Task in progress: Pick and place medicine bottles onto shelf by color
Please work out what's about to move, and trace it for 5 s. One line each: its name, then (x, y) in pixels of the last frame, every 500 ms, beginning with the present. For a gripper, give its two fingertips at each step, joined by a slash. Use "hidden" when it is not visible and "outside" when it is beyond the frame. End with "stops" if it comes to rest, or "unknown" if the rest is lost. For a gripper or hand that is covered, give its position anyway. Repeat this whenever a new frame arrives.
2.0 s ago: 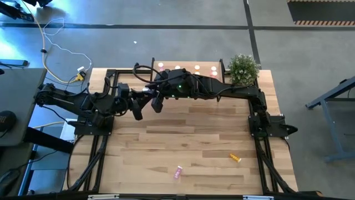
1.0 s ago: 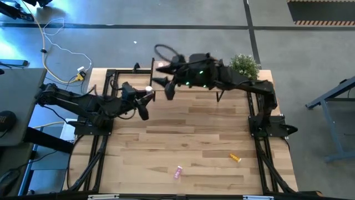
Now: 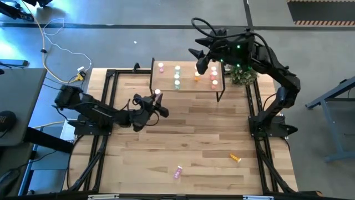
purple medicine bottle: (157, 96) (160, 89) (161, 84) (161, 84) (161, 83) (160, 85) (160, 85) (160, 85) hidden hidden (160, 85)
robot's left gripper: (159, 92)/(162, 94) (160, 86)/(164, 87) (162, 82)/(165, 83) (161, 80)/(164, 81) (160, 80)/(165, 82) (160, 81)/(166, 83) (159, 81)/(166, 84) (159, 78)/(166, 80) (155, 74)/(163, 76) (153, 70)/(159, 75) (159, 87)/(161, 95)
robot's right gripper: (189, 49)/(195, 41) (191, 52)/(196, 43) (191, 52)/(196, 44) (191, 52)/(196, 44) (191, 52)/(197, 44) (191, 52)/(197, 44) (191, 53)/(197, 45) (191, 54)/(197, 46) (191, 54)/(197, 46) (195, 47)/(201, 38) (204, 41)/(210, 32)

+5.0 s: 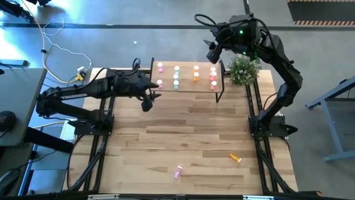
purple medicine bottle: (160, 85) (160, 84) (160, 84) (160, 79) stops
robot's left gripper: (159, 87)/(161, 95) (161, 91)/(162, 97) (160, 88)/(161, 94) (159, 81)/(161, 88) (159, 80)/(162, 86) (158, 81)/(161, 87) (160, 88)/(162, 94) (162, 99)/(161, 107) (159, 107)/(157, 114) (159, 111)/(157, 119) (158, 118)/(156, 126)
robot's right gripper: (204, 41)/(210, 32) (207, 37)/(213, 29) (207, 36)/(214, 29) (207, 36)/(214, 29) (207, 36)/(214, 29) (207, 38)/(214, 32) (208, 66)/(214, 61) (204, 97)/(211, 93) (203, 129)/(210, 127) (214, 151)/(221, 147) (234, 161)/(239, 154)

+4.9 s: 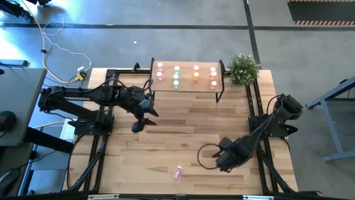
orange medicine bottle: hidden hidden hidden hidden hidden hidden (187, 117) (183, 113) (176, 107) (174, 105) (172, 103)
robot's left gripper: (158, 116)/(156, 124) (157, 124)/(155, 132) (157, 125)/(156, 133) (159, 123)/(158, 131) (159, 124)/(159, 131) (159, 125)/(160, 132) (163, 120)/(164, 125) (167, 112)/(168, 114) (170, 106)/(171, 105) (173, 107)/(173, 106) (174, 107)/(175, 105)
robot's right gripper: (231, 160)/(237, 153) (238, 164)/(241, 157) (237, 164)/(240, 157) (238, 163)/(239, 159) (227, 171)/(228, 167) (205, 158)/(206, 154) (192, 130)/(193, 126) (188, 109)/(187, 105) (178, 101)/(177, 98) (175, 99)/(173, 96) (175, 99)/(173, 96)

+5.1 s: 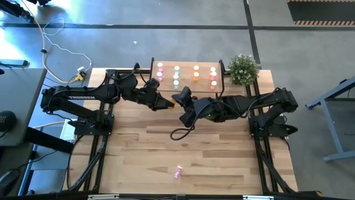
orange medicine bottle: (172, 103) (172, 103) (174, 102) (174, 97) (175, 93) (178, 91) (181, 88) (184, 85) stops
robot's left gripper: (174, 107)/(175, 105) (174, 108)/(174, 107) (174, 107)/(174, 107) (174, 107)/(174, 107) (175, 96)/(175, 98) (176, 90)/(176, 94) (184, 88)/(185, 92) (188, 85)/(189, 89) stops
robot's right gripper: (174, 99)/(173, 96) (174, 99)/(173, 96) (177, 97)/(175, 92) (182, 87)/(183, 81) (189, 75)/(195, 68) (186, 83)/(188, 75) (186, 87)/(186, 80) (188, 85)/(188, 78) (182, 84)/(183, 77) (183, 83)/(183, 75) (184, 82)/(184, 78)

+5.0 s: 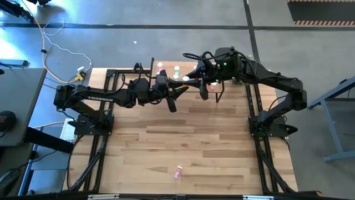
orange medicine bottle: (185, 83) (187, 81) (204, 66) (208, 66) (206, 72) (201, 81) (197, 85) stops
robot's left gripper: (188, 84)/(189, 88) (187, 82)/(189, 86) (183, 74)/(187, 82) (174, 66)/(179, 74) stops
robot's right gripper: (184, 82)/(184, 78) (185, 80)/(186, 76) (201, 66)/(202, 62) (217, 56)/(219, 53) (204, 71)/(206, 69) (198, 81)/(200, 78) (193, 85)/(195, 83) (193, 85)/(196, 83) (193, 84)/(196, 82) stops

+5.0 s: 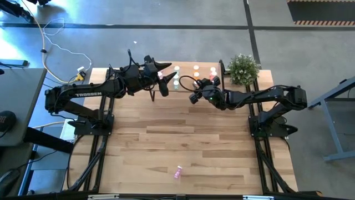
robot's left gripper: (172, 64)/(177, 72) (172, 64)/(177, 72) (161, 70)/(164, 78) (153, 94)/(156, 101) (152, 104)/(154, 112) (150, 104)/(152, 113) (146, 98)/(148, 106) (143, 94)/(145, 102) stops
robot's right gripper: (193, 84)/(197, 81) (191, 80)/(196, 76) (190, 87)/(196, 84) (190, 126)/(194, 124) (187, 147)/(191, 147) (171, 148)/(175, 147) (171, 166)/(178, 167) (174, 172)/(181, 173) (177, 170)/(183, 171) (177, 169)/(183, 170) (175, 164)/(178, 164)

